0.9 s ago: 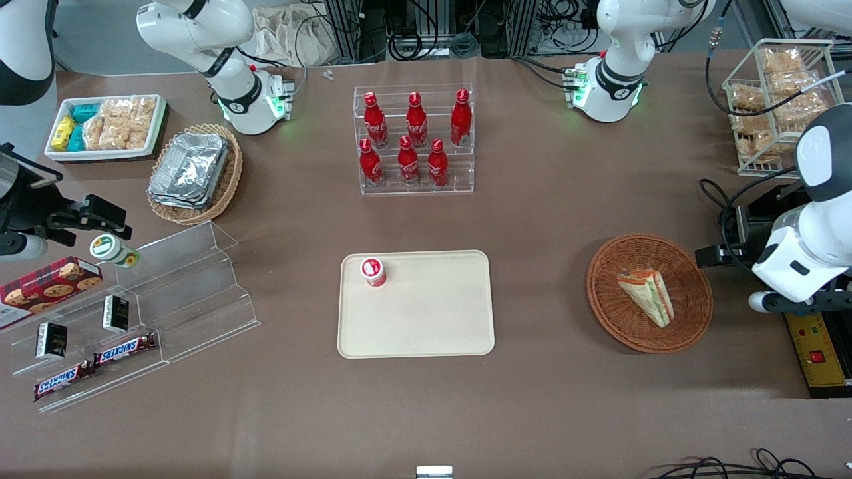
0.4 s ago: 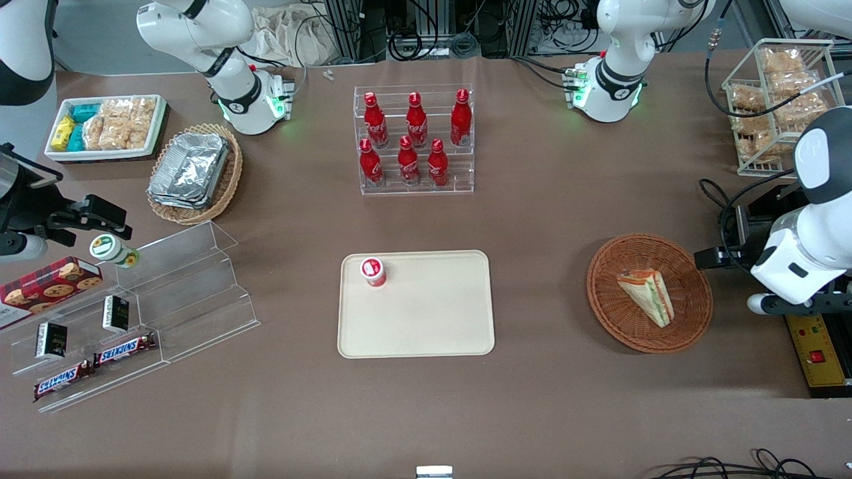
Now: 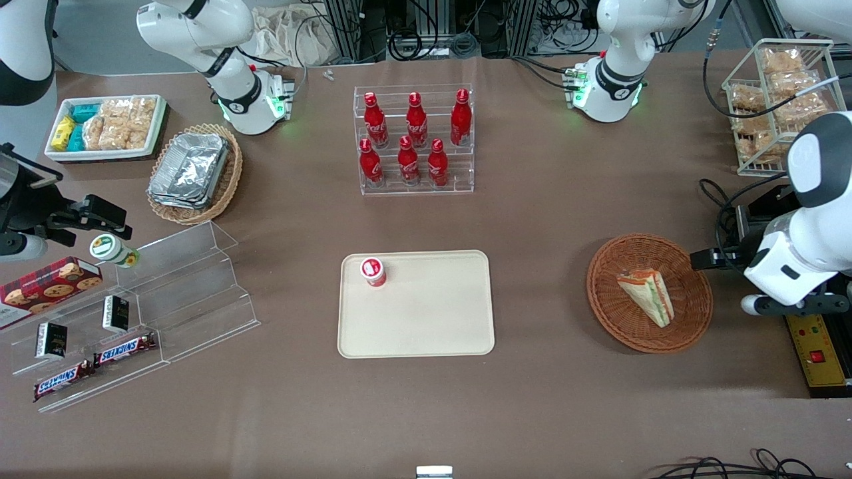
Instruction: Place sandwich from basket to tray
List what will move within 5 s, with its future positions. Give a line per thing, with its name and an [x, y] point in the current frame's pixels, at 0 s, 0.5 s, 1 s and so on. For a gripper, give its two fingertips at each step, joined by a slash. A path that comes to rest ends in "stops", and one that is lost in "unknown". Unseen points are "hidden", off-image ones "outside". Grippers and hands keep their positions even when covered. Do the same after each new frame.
wrapped triangular sandwich: [647, 294] [647, 294] [647, 294] [648, 288] [649, 283] [650, 277] [625, 263] hidden hidden hidden hidden
gripper: [693, 268]/[742, 266] [665, 283]/[708, 279] [644, 295]/[680, 285] [633, 303]/[665, 290] [636, 301]/[653, 293] [647, 282]/[655, 278] [643, 263]/[652, 259] [558, 256]/[566, 256] [470, 268]/[477, 269] [451, 272]/[457, 273] [446, 273]/[457, 275]

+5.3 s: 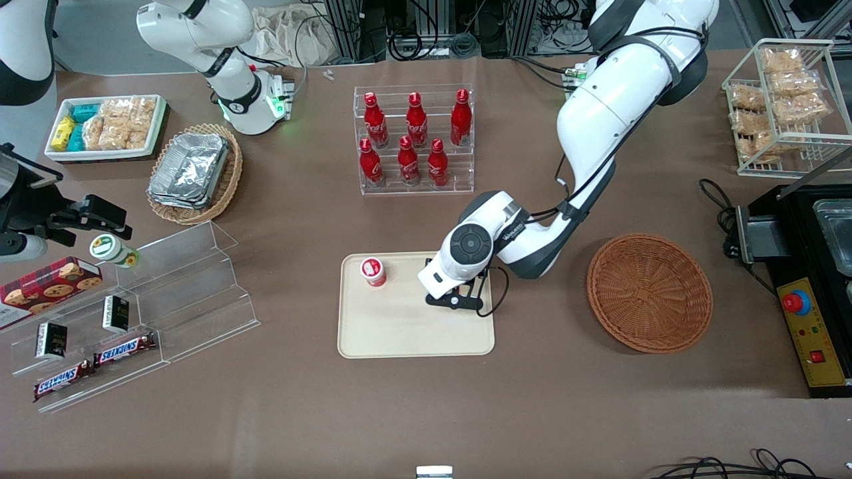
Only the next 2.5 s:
gripper: [438, 274]/[466, 277] [480, 261]/[520, 264] [559, 235]/[606, 238] [656, 229]/[708, 225] [697, 231]/[747, 223] [722, 243]/[773, 233]

